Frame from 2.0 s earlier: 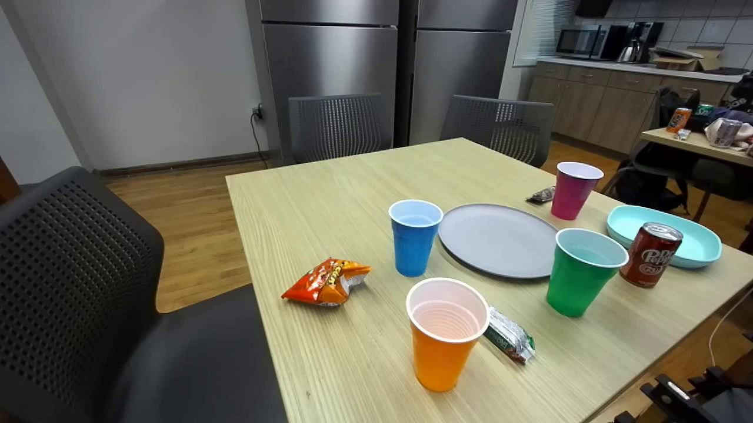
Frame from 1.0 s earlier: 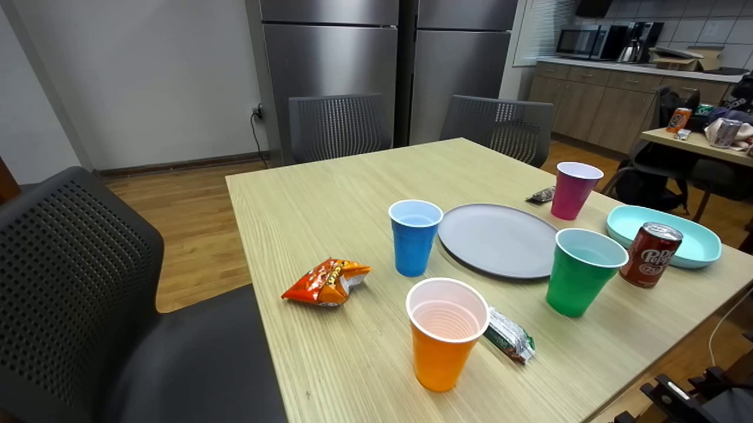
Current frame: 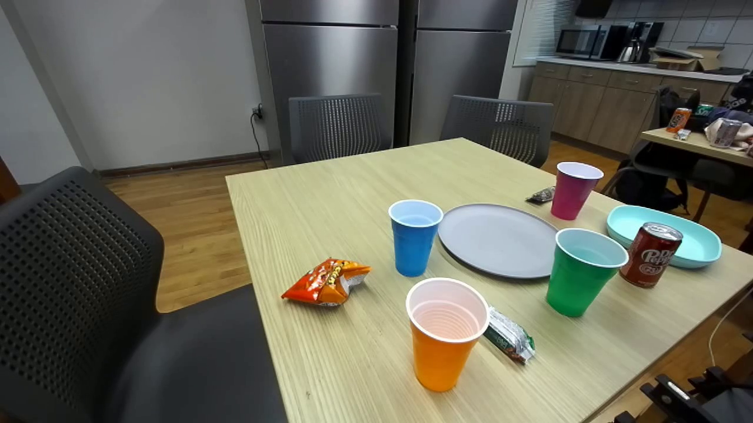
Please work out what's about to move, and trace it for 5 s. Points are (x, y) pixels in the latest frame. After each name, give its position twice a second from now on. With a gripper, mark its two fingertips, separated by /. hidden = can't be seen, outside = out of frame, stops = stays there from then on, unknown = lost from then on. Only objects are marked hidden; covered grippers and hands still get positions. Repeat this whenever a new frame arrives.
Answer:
orange plastic cup: (445, 334) (445, 334) (445, 334) (445, 334) (445, 334) (445, 334) (445, 334) (445, 334) (445, 334) (440, 327) (431, 294)
gripper: (582, 16)/outside (568, 70)/(503, 62) (531, 134)/(467, 140) (524, 207)/(465, 222) (519, 250)/(462, 270) (510, 271)/(455, 293) (506, 289)/(452, 314) (499, 298)/(453, 323) (483, 311)/(469, 319) (472, 310)/(469, 312) (451, 278)/(448, 279)

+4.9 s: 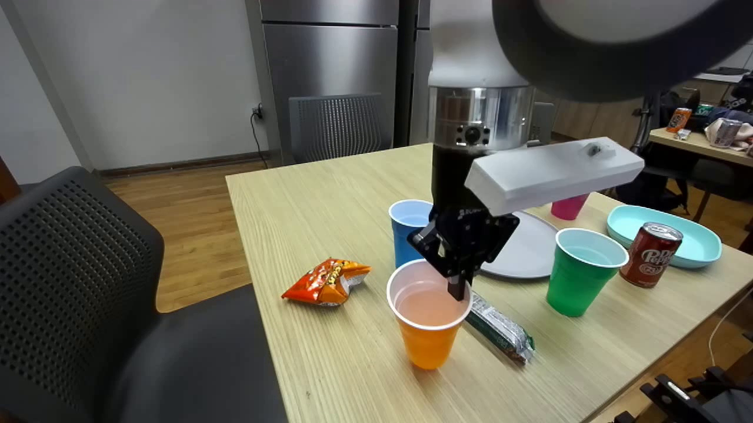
orange plastic cup: (429, 311) (437, 246) (445, 180) (484, 128) (486, 124) (484, 123) (480, 134) (476, 155) (474, 175) (472, 190) (474, 194)
gripper: (459, 293)/(456, 294) (447, 232)/(444, 233) (479, 162)/(476, 162) (516, 111)/(513, 110) (537, 87)/(535, 87) (519, 104)/(517, 103) (504, 123)/(502, 122) (498, 146)/(496, 146) (496, 169)/(494, 169) (493, 181)/(492, 181) (496, 184)/(491, 183)

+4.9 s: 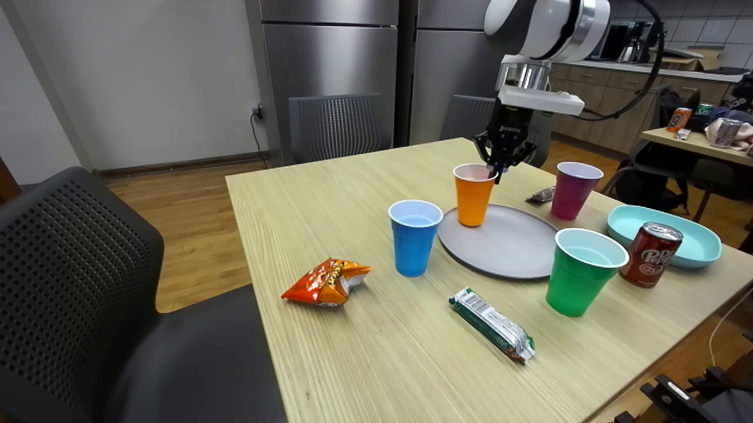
gripper: (495, 184)/(492, 183) (507, 180)/(483, 177) (519, 148)/(481, 145) (527, 126)/(488, 125) (528, 128)/(489, 126) (517, 134)/(478, 134) (487, 153)/(450, 157) (464, 172)/(430, 179) (456, 187)/(424, 196) (452, 202)/(422, 214) (447, 210)/(423, 221)

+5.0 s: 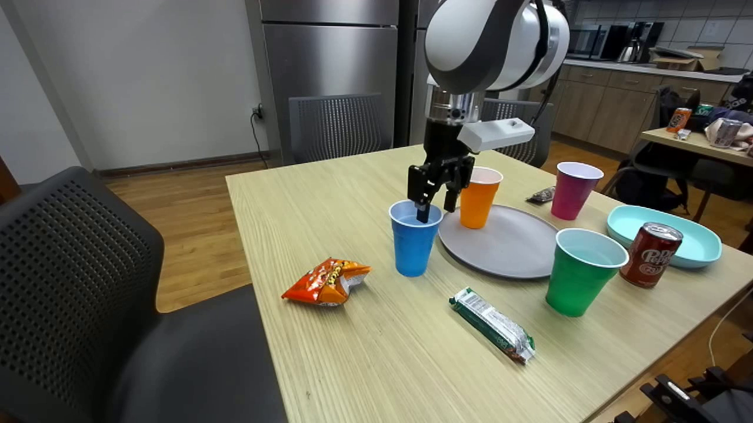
blue plastic cup: (414, 236) (415, 236) (418, 228) (422, 219) (425, 209) (439, 205) (455, 202) (471, 199) (474, 206) (477, 215) (478, 219)
gripper: (447, 210)/(423, 221) (436, 218)/(429, 221) (430, 219)/(429, 220) (427, 219)/(426, 220) (442, 197)/(441, 197) (460, 188)/(458, 188) (477, 187)/(476, 187) (489, 186)/(488, 186) (493, 196)/(491, 197) (496, 203)/(494, 204) (504, 198)/(487, 201)

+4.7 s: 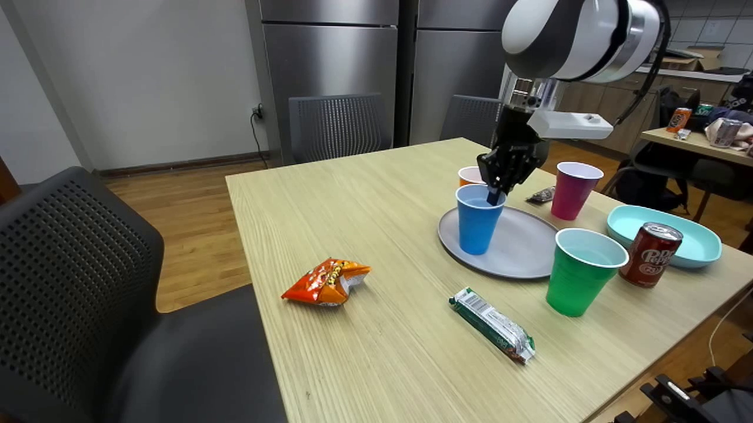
gripper: (498, 203)/(492, 204) (508, 188)/(483, 193) (518, 167)/(486, 172) (545, 152)/(512, 156) (570, 144)/(537, 149) (570, 153)/(538, 160) (578, 157)/(546, 163) (578, 156)/(546, 163) (578, 161)/(546, 168) (578, 168)/(546, 174) (576, 173)/(548, 179)

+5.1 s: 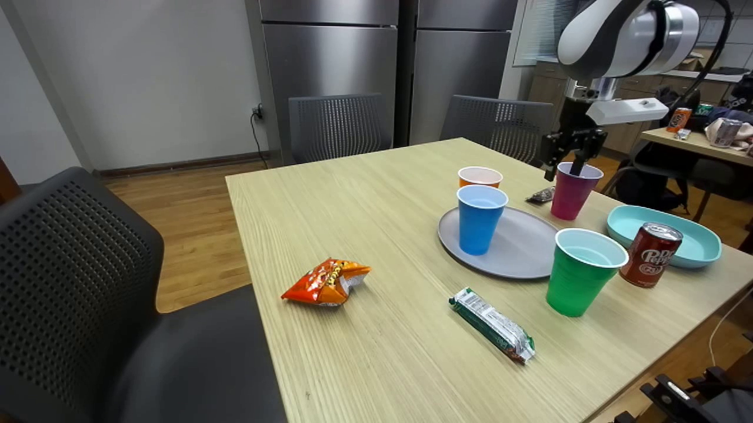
purple plastic cup: (573, 190) (572, 190) (570, 189) (567, 185) (562, 178) (557, 175) (551, 183) (545, 193) (540, 194) stops
gripper: (573, 175)/(550, 180) (563, 179)/(559, 180) (562, 175)/(561, 175) (562, 169)/(561, 170) (557, 163)/(556, 163) (554, 159)/(552, 159) (548, 167)/(547, 167) (542, 178)/(541, 179) (537, 178)/(536, 179) (534, 181)/(532, 181) (533, 184)/(532, 185)

